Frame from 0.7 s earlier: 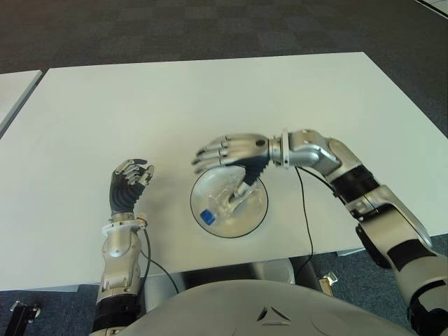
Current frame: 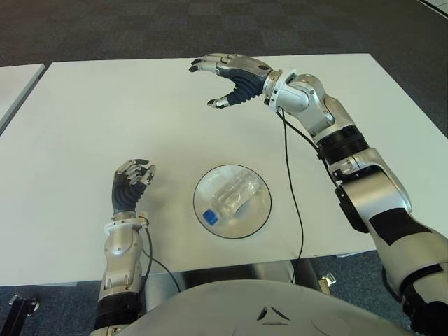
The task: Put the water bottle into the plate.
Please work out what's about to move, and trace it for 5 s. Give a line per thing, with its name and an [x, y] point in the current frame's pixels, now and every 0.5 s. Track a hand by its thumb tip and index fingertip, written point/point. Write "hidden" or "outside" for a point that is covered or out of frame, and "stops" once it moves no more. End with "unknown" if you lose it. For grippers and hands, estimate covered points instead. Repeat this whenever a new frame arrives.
left robot hand: [153, 166]/[148, 162] [153, 165]/[148, 161] [153, 165]/[148, 161] [155, 163]/[150, 159] [156, 163]/[150, 158] [157, 164]/[150, 159] [157, 166]/[151, 161] [159, 167]/[153, 163] [162, 169]/[157, 165] [165, 171]/[160, 167] [166, 170]/[161, 166]
right robot hand: [208, 104]/[191, 64] [220, 118]/[213, 77] [231, 133]/[236, 90] [239, 146]/[253, 99] [249, 157]/[271, 116] [253, 160]/[279, 121] [258, 160]/[287, 130] [260, 162]/[285, 134] [259, 168]/[278, 140] [259, 174]/[272, 147] [263, 175]/[273, 150]

